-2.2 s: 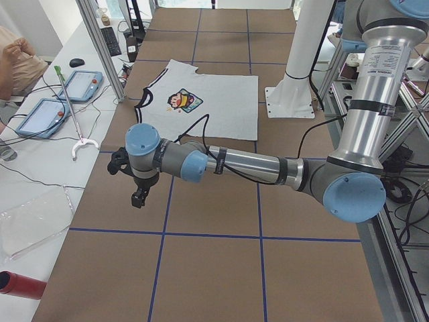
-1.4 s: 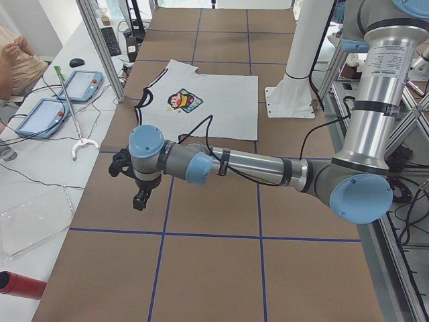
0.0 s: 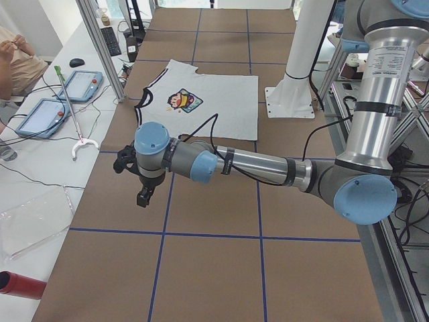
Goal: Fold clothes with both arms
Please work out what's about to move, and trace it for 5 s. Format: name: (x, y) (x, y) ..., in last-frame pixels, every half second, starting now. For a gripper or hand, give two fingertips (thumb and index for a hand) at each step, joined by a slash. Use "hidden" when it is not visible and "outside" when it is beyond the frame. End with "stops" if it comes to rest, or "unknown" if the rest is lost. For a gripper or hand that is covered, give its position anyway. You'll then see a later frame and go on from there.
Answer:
robot's left gripper: (146, 202)/(158, 181) (146, 202)/(158, 180) (146, 201)/(158, 179) (148, 196)/(160, 176) (149, 194)/(162, 175) (151, 191)/(164, 172) (150, 185)/(162, 166) (150, 181)/(162, 162) stops
robot's right gripper: (213, 9)/(213, 5) (213, 9)/(213, 5) (213, 9)/(214, 5) (213, 12)/(214, 7) (200, 21)/(201, 16) (181, 33)/(184, 28) (170, 50)/(174, 45) (167, 59)/(172, 54) (168, 63)/(173, 59) (170, 63)/(172, 60) (170, 61)/(170, 61)

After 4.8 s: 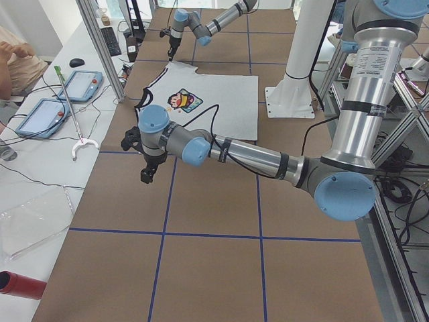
robot's left gripper: (150, 180)/(162, 162) (150, 177)/(163, 159) (151, 175)/(163, 157) (151, 173)/(164, 155) (151, 173)/(164, 155) (151, 169)/(162, 151) (160, 142)/(166, 125) (161, 135)/(166, 119) (148, 146)/(151, 131) (142, 153)/(144, 141) (141, 153)/(143, 146)
robot's right gripper: (171, 62)/(171, 61) (169, 62)/(169, 62) (167, 76)/(167, 76) (163, 78)/(163, 78) (161, 76)/(161, 76) (159, 76)/(162, 74) (165, 64)/(171, 60) (179, 43)/(184, 40) (187, 35)/(191, 33) (191, 33)/(194, 30) (192, 31)/(195, 29)

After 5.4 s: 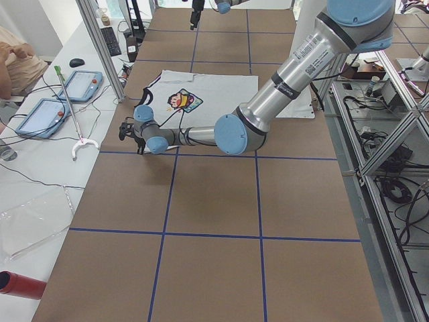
person's hand: (25, 48)/(31, 54) (22, 48)/(23, 54) (18, 48)/(15, 53) stops
robot's left gripper: (141, 154)/(142, 149) (140, 141)/(140, 141) (151, 119)/(151, 119) (149, 113)/(149, 113) (149, 114)/(149, 111) (156, 108)/(157, 99) (167, 106)/(168, 96) (168, 107)/(169, 98) (168, 109)/(169, 99) stops
robot's right gripper: (192, 31)/(195, 29) (192, 31)/(195, 29) (192, 30)/(195, 28) (193, 30)/(197, 28) (193, 31)/(196, 28) (197, 46)/(202, 42) (219, 63)/(225, 59) (243, 73)/(250, 69) (254, 77)/(260, 73) stops

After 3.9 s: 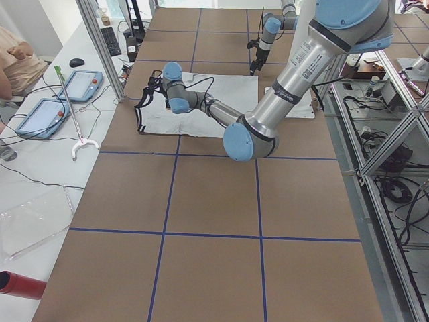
robot's left gripper: (168, 108)/(169, 98) (168, 110)/(169, 100) (168, 111)/(169, 101) (168, 111)/(169, 101) (177, 106)/(178, 96) (215, 106)/(213, 95) (241, 122)/(238, 111) (259, 132)/(254, 123) (265, 136)/(260, 127) (265, 137)/(260, 128) (265, 139)/(260, 131)
robot's right gripper: (253, 77)/(260, 72) (254, 78)/(260, 74) (254, 80)/(260, 75) (256, 79)/(257, 78) (258, 75)/(258, 75) (258, 70)/(258, 70) stops

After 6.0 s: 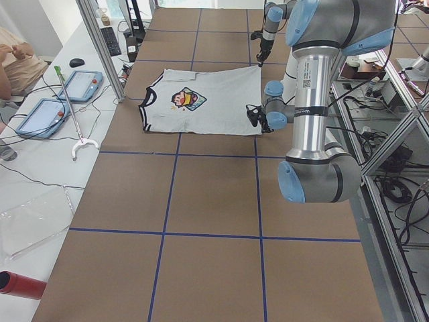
light grey printed T-shirt: (204, 101) (203, 100) (202, 99) (199, 99) (186, 100) (184, 100) stops
robot's left gripper: (263, 133)/(262, 133) (267, 114)/(267, 114) (265, 98)/(265, 98) (224, 95)/(224, 95) (182, 109)/(182, 109) (161, 114)/(161, 114) (154, 121)/(154, 121) (153, 126)/(153, 126) (152, 126)/(152, 122) (151, 123)/(151, 118) (149, 123)/(149, 117)
robot's right gripper: (260, 68)/(260, 68) (260, 62)/(260, 62) (253, 52)/(254, 52) (229, 51)/(229, 51) (204, 53)/(204, 53) (184, 58)/(184, 58) (177, 64)/(177, 63) (174, 67)/(174, 67) (169, 65)/(174, 62) (187, 64)/(193, 61) (198, 68)/(205, 66)

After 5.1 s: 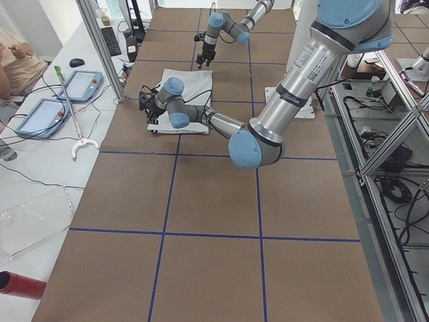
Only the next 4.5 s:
light grey printed T-shirt: (182, 102) (182, 102) (182, 102) (184, 101) (192, 96) (203, 93) (215, 90) (225, 89) (229, 89) (231, 89)
robot's left gripper: (148, 123)/(148, 117) (149, 122)/(149, 117) (150, 121)/(150, 116) (150, 121)/(150, 116) (154, 117)/(154, 111) (162, 112)/(163, 106) (173, 108)/(173, 102) (198, 107)/(196, 100) (219, 113)/(213, 98) (228, 119)/(221, 106)
robot's right gripper: (200, 70)/(207, 67) (206, 74)/(212, 71) (209, 74)/(214, 72) (212, 73)/(212, 73) (224, 67)/(224, 67) (244, 67)/(244, 67) (259, 71)/(259, 70) (274, 71)/(274, 71) (277, 72)/(279, 70) (250, 65)/(258, 61)

